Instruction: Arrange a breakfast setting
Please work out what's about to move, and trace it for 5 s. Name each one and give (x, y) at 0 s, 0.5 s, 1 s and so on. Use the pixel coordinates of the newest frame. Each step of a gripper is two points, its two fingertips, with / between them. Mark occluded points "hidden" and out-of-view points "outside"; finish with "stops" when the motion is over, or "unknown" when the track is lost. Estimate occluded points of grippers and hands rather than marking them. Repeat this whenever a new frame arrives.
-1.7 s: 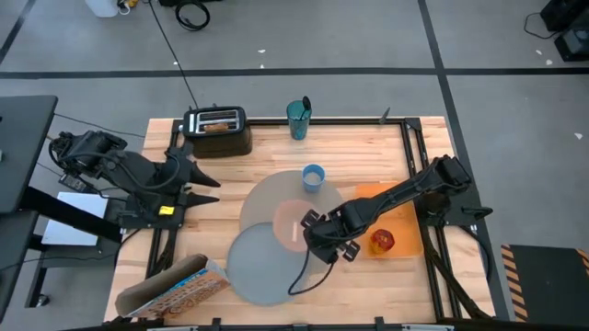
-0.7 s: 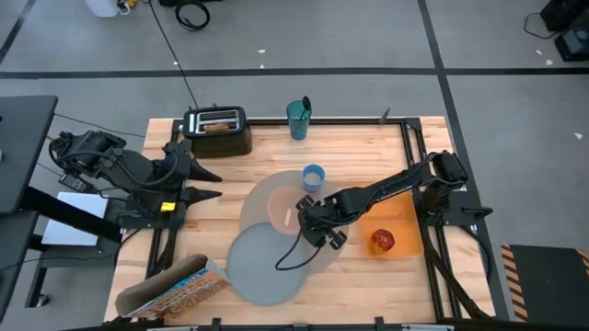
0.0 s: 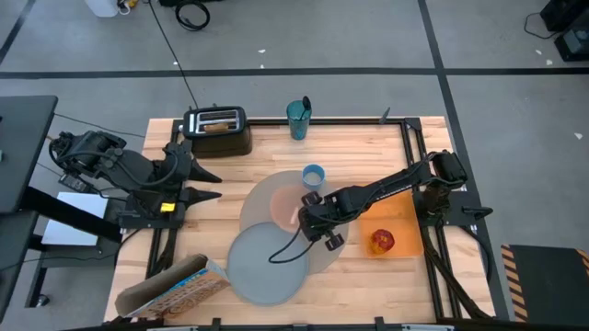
robot's right gripper: (313, 228)/(312, 225) (320, 227)/(318, 223) (323, 223)/(321, 219) (324, 221)/(321, 216) (328, 222)/(323, 212) (318, 187)/(315, 178) (316, 190)/(314, 184) (314, 186)/(314, 185) (323, 177)/(323, 177) (322, 168)/(322, 168) (320, 169)/(320, 166)

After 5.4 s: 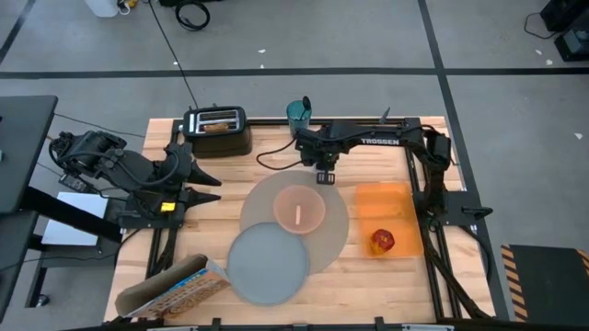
robot's left gripper: (222, 185)/(221, 198) (222, 185)/(221, 198) (228, 190)/(228, 203) (230, 196)/(229, 209) (230, 198)/(229, 211) (223, 213)/(221, 226) (222, 214)/(220, 228) (228, 200)/(227, 214) (258, 212)/(256, 228) (295, 180)/(295, 194) (298, 169)/(299, 183)
robot's right gripper: (323, 166)/(323, 162) (315, 174)/(315, 169) (301, 207)/(301, 202) (312, 197)/(312, 192) (307, 203)/(307, 198) (335, 208)/(334, 203) (328, 212)/(327, 207) (359, 221)/(360, 215) (386, 244)/(387, 235) (385, 245)/(385, 237) (380, 240)/(380, 236)

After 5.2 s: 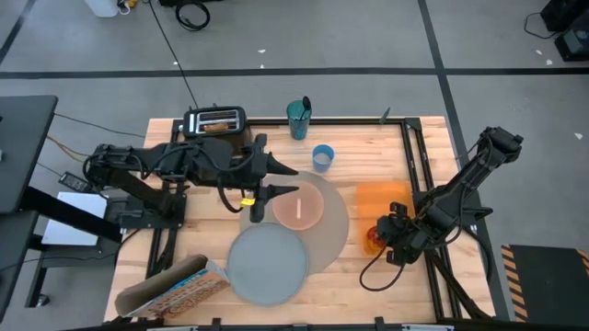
red apple: (377, 238) (380, 239) (382, 239) (380, 239) (370, 228) (351, 211) (292, 188) (260, 177) stops
robot's left gripper: (298, 173)/(298, 187) (297, 176)/(297, 190) (296, 188)/(295, 202) (294, 195)/(293, 209) (275, 192)/(274, 206) (255, 186)/(256, 198) (233, 166)/(234, 179) (229, 166)/(229, 178) (221, 161)/(221, 174) stops
robot's right gripper: (378, 239)/(379, 235) (377, 239)/(377, 235) (382, 239)/(383, 231) (382, 240)/(382, 235) (381, 234)/(381, 233) (354, 208)/(354, 208) (294, 185)/(294, 185) (259, 173)/(259, 173) (261, 180)/(261, 180) (259, 182)/(261, 177) (256, 176)/(259, 170)

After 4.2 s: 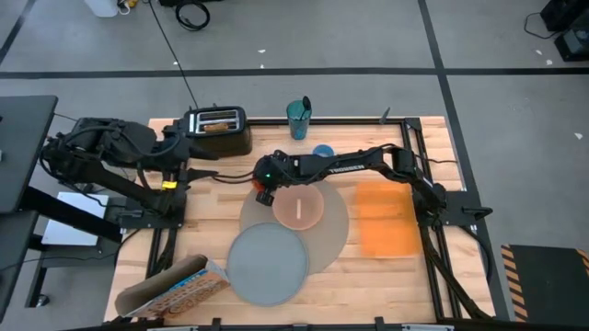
slice of toast: (216, 129) (216, 129) (216, 129) (216, 129) hidden hidden hidden (216, 129) (217, 127) (224, 140) (239, 180)
robot's left gripper: (219, 160)/(219, 173) (219, 160)/(219, 173) (219, 162)/(218, 175) (201, 157)/(203, 168) (228, 136)/(232, 144) (230, 125)/(234, 131) (216, 119)/(220, 126) (216, 126)/(219, 133) (219, 129)/(219, 130) (214, 116)/(215, 117) (215, 136)/(215, 137)
robot's right gripper: (260, 180)/(260, 179) (258, 181)/(260, 175) (258, 171)/(261, 165) (272, 138)/(275, 131) (272, 126)/(276, 118) (274, 137)/(277, 129) (276, 140)/(279, 132) (275, 141)/(279, 133) (275, 143)/(278, 135) (275, 147)/(278, 138) (275, 166)/(276, 156)

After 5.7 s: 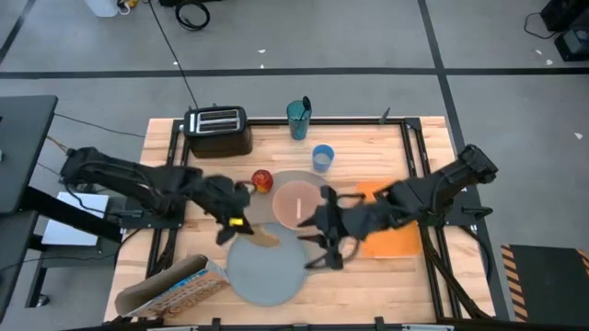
slice of toast: (260, 236) (265, 266) stops
Cheerios cereal box: (175, 289) (175, 289) (175, 289) (175, 289) (175, 289) (175, 289) (175, 289) (175, 286) (195, 274) (216, 262) (230, 248)
robot's left gripper: (253, 232)/(253, 233) (262, 264)/(262, 265) (260, 256)/(260, 262) (247, 245)/(249, 253) (213, 238)/(212, 248) (150, 266)/(149, 277) (144, 280)/(144, 291) (160, 277)/(160, 278) (147, 284)/(147, 284) (189, 256)/(189, 256) (207, 237)/(207, 237)
robot's right gripper: (298, 239)/(298, 228) (293, 268)/(295, 258) (282, 267)/(283, 254) (271, 239)/(274, 224) (269, 243)/(267, 216) (264, 247)/(262, 219) (259, 257)/(257, 229) (240, 273)/(237, 247) (248, 277)/(243, 251) (275, 253)/(271, 226) (274, 267)/(268, 242)

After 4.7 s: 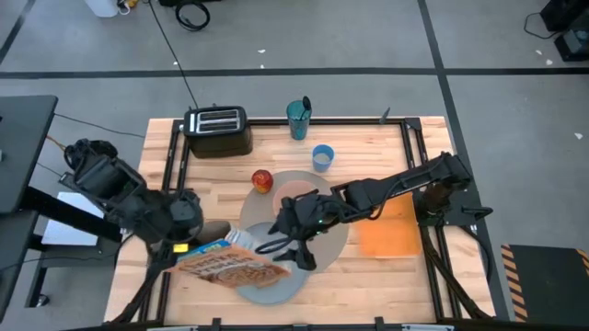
Cheerios cereal box: (224, 257) (233, 245) (240, 238) (247, 231) (278, 194) (284, 184) (280, 186) (275, 177) (251, 133) (247, 114) (260, 118)
robot's left gripper: (200, 245)/(200, 245) (215, 231)/(215, 232) (217, 220)/(217, 221) (198, 200)/(194, 211) (203, 169)/(201, 182) (238, 165)/(236, 192) (254, 170)/(252, 190) (248, 175)/(248, 176) (203, 130)/(203, 131) (196, 121)/(196, 121) (217, 131)/(217, 131)
robot's right gripper: (274, 261)/(269, 235) (264, 255)/(262, 229) (258, 240)/(258, 231) (272, 233)/(272, 232) (316, 180)/(316, 179) (315, 188)/(315, 188) (310, 198)/(310, 197) (311, 192)/(310, 182) (345, 160)/(348, 135) (315, 181)/(315, 155) (321, 160)/(318, 130)

